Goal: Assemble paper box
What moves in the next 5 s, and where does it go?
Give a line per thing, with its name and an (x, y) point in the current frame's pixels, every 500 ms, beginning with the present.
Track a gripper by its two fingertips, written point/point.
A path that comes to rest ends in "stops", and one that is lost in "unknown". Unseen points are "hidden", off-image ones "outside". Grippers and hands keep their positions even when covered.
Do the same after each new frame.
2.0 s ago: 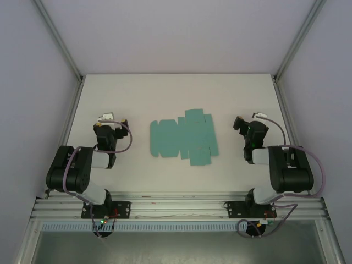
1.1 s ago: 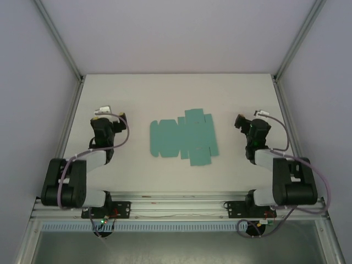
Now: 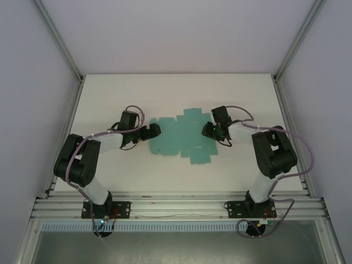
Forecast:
teal paper box: (185, 136) (184, 133) (184, 120) (183, 113) (180, 123) (179, 143) (176, 148) stops
robot's left gripper: (147, 133)/(161, 130) (160, 129)/(164, 128) (161, 117)/(161, 117) (152, 116)/(153, 116) (143, 119)/(151, 119) (127, 135)/(144, 130) (147, 118)/(160, 114) (164, 109)/(176, 107) (170, 129)/(179, 128) (166, 123)/(176, 122) (165, 113)/(176, 113)
robot's right gripper: (202, 132)/(207, 132) (200, 131)/(206, 131) (208, 119)/(223, 118) (212, 123)/(218, 121) (212, 123)/(212, 122) (204, 131)/(204, 131) (189, 128)/(189, 128) stops

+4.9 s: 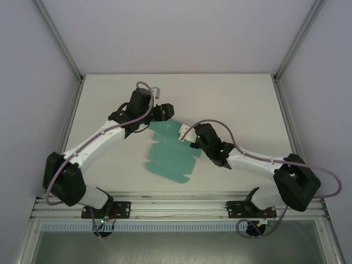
teal paper box: (176, 148) (176, 148) (175, 147) (175, 145) (173, 144) (173, 143) (173, 143) (175, 142) (180, 144) (184, 147) (185, 146)
robot's left gripper: (162, 109)/(173, 109) (175, 123)/(182, 121) (182, 120)/(184, 119) (160, 123)/(175, 121) (127, 136)/(143, 131) (148, 132)/(159, 133) (163, 132)/(167, 133) (166, 131)/(166, 131) (149, 130)/(163, 131) (129, 120)/(146, 116) (143, 122)/(155, 121)

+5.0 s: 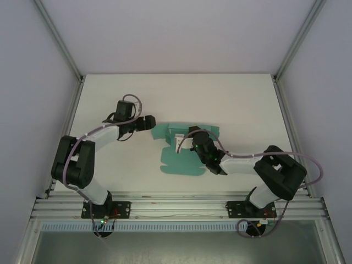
teal paper box: (185, 146) (185, 147) (186, 148) (185, 150) (184, 151) (183, 153) (188, 156) (191, 158) (193, 157) (191, 155) (184, 147)
robot's left gripper: (142, 121)/(155, 120) (161, 130)/(167, 132) (165, 133)/(171, 137) (168, 136)/(175, 141) (172, 131)/(176, 134) (174, 130)/(174, 131) (182, 135)/(182, 136) (185, 137)/(186, 138) (182, 135)/(185, 137) (186, 132)/(187, 132) (179, 128)/(179, 129)
robot's right gripper: (187, 127)/(187, 127) (188, 127)/(188, 127) (189, 129)/(189, 129) (188, 133)/(188, 133) (189, 133)/(189, 133) (188, 141)/(190, 131) (194, 118)/(214, 105) (186, 131)/(202, 119) (182, 130)/(197, 119) (185, 129)/(200, 120) (194, 133)/(213, 125)

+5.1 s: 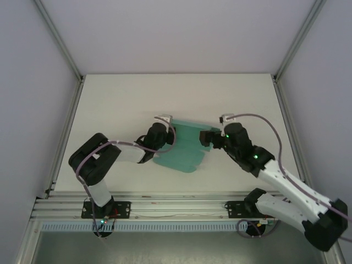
teal paper box: (182, 145) (180, 146) (179, 145) (178, 144) (178, 142) (177, 145) (177, 146) (176, 146) (173, 148) (172, 149) (174, 144)
robot's left gripper: (175, 126)/(176, 126) (176, 127)/(177, 127) (172, 126)/(173, 126) (166, 125)/(172, 126) (161, 125)/(174, 128) (173, 124)/(183, 128) (180, 127)/(180, 127) (166, 125)/(167, 125) (162, 126)/(163, 126) (158, 130)/(158, 130) (160, 127)/(161, 127)
robot's right gripper: (200, 134)/(219, 127) (199, 140)/(206, 135) (198, 138)/(198, 138) (195, 137)/(195, 137) (194, 138)/(194, 138) (193, 143)/(193, 142) (196, 141)/(197, 140) (206, 134)/(226, 128) (198, 126)/(217, 120) (186, 125)/(204, 120) (188, 117)/(207, 119)

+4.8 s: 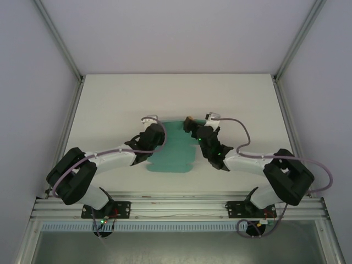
robot's right gripper: (186, 119)/(205, 120) (199, 120)/(218, 123) (208, 140)/(226, 142) (193, 134)/(210, 133) (196, 136)/(214, 133) (202, 140)/(221, 136) (195, 136)/(214, 132) (186, 137)/(203, 131) (206, 130)/(226, 126) (210, 129)/(222, 126) (195, 141)/(199, 134)

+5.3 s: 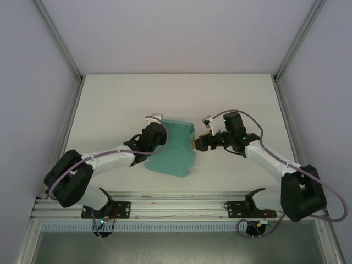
teal paper box: (173, 147) (177, 146) (180, 145) (182, 145) (184, 145) (184, 146) (178, 149) (170, 155) (171, 155) (174, 153) (177, 152)
robot's left gripper: (162, 126)/(163, 126) (164, 128)/(164, 128) (165, 131)/(166, 131) (167, 129)/(168, 130) (170, 130)/(171, 130) (169, 131)/(169, 131) (170, 131)/(171, 131) (176, 129)/(176, 130) (177, 138)/(177, 139) (182, 134)/(182, 135) (184, 125)/(186, 141)
robot's right gripper: (192, 144)/(197, 136) (187, 136)/(192, 132) (187, 134)/(192, 132) (191, 130)/(192, 130) (196, 130)/(197, 130) (188, 131)/(193, 130) (184, 130)/(202, 125) (217, 130)/(237, 132) (219, 137)/(239, 139) stops

